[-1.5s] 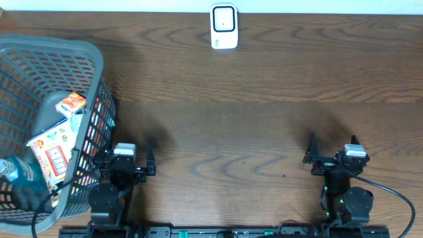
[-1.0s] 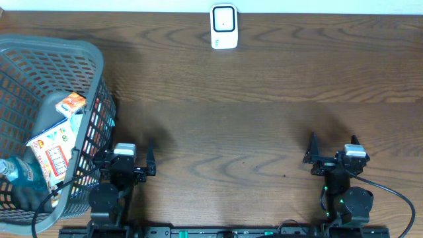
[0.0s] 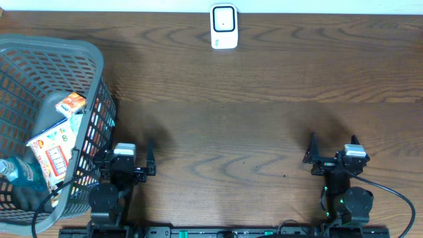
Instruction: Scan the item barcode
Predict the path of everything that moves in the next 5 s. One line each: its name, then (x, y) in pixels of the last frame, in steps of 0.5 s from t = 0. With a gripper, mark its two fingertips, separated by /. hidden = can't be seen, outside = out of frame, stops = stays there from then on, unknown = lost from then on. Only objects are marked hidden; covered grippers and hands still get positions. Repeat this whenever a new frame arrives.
robot's left gripper: (113, 138)/(149, 141) (113, 138)/(149, 141) (111, 138)/(147, 141) (124, 131)/(159, 141) (122, 112)/(162, 130) (82, 81)/(132, 87) outside/(41, 109) outside outside/(6, 150) outside/(7, 149) outside/(14, 150)

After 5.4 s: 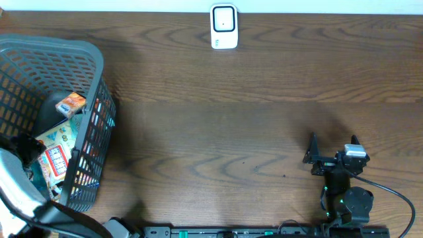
blue mouthwash bottle: (23, 173) (24, 168) (17, 139) (48, 64) (183, 76) (206, 117) (199, 118) (195, 119) stops
robot's left gripper: (2, 180)/(31, 152) (14, 164)/(24, 155) outside (25, 72)/(33, 66) (189, 72)/(198, 72) (201, 107)/(211, 110) (191, 111)/(202, 115) (183, 99)/(213, 111) (116, 70)/(161, 75) outside/(31, 115) (33, 176)/(55, 144)

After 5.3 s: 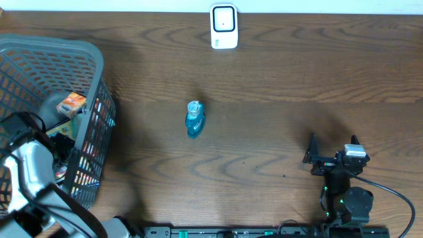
cream snack bag with blue edges: (61, 159) (61, 157) (29, 107) (104, 65) (220, 78) (257, 111) (254, 122) stops
robot's left gripper: (47, 178)/(68, 151) (58, 156)/(59, 155) (4, 119)/(6, 117) (79, 38)/(81, 38) (251, 71)/(252, 72) (251, 118)/(253, 119) (246, 86)/(279, 100) (99, 38)/(146, 32) (19, 103)/(47, 73) (52, 118)/(71, 93) (70, 109)/(72, 106)

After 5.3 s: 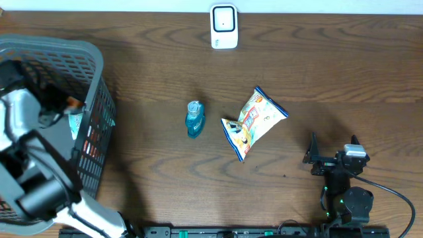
small orange tissue pack: (70, 104) (26, 61) (155, 97) (210, 128) hidden (239, 154) stops
light teal wipes packet: (89, 123) (89, 123) hidden (89, 123) (89, 123) (89, 123) hidden (89, 123) (89, 123) (84, 119) (74, 113)
red and white packet: (94, 128) (94, 128) hidden (94, 128) (94, 128) (94, 128) hidden (94, 128) (94, 128) (93, 133) (92, 140)
robot's left gripper: (61, 106)/(63, 105) (24, 70)/(26, 68) (167, 98)/(169, 98) (217, 133)/(219, 134) (214, 144)/(234, 146) (219, 107)/(254, 116) (66, 54)/(109, 37) (27, 114)/(49, 80) (61, 116)/(88, 96) (81, 123)/(97, 115) (64, 111)/(66, 110)

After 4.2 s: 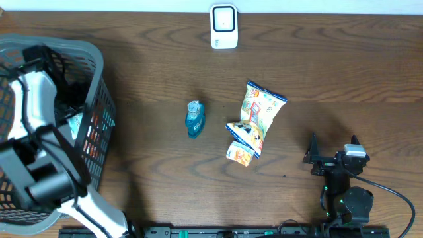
light teal wipes packet: (89, 123) (80, 117) (70, 106) (61, 87) (168, 91) (264, 95) (284, 118) (287, 118) (289, 118) stops
red and white packet: (94, 128) (93, 136) (93, 141) stops
robot's left gripper: (68, 121)/(96, 104) (85, 119)/(90, 117) (45, 105)/(46, 104) (36, 94)/(38, 92) (154, 86)/(155, 86) (252, 82)/(253, 82) (278, 103)/(281, 104) (265, 92)/(276, 98) (122, 34)/(162, 30) (3, 83)/(26, 42) (41, 140)/(22, 105)

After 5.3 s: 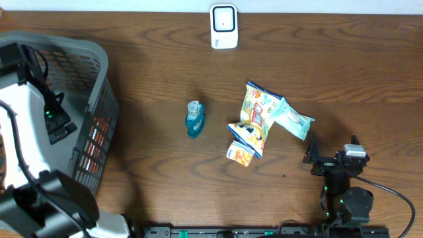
red and white packet: (95, 143) (94, 144) (89, 144) (84, 144) (76, 142) (73, 146) (70, 151) (68, 156) (67, 160) (67, 163) (67, 171)
robot's left gripper: (63, 137)/(42, 109) (86, 139)/(68, 118) (93, 143)/(80, 121) (85, 146)/(75, 121) (48, 147)/(47, 118) (35, 145)/(46, 114) (54, 147)/(79, 124) (50, 155)/(77, 135) (71, 146)/(72, 145) (47, 124)/(55, 119) (56, 166)/(85, 147)

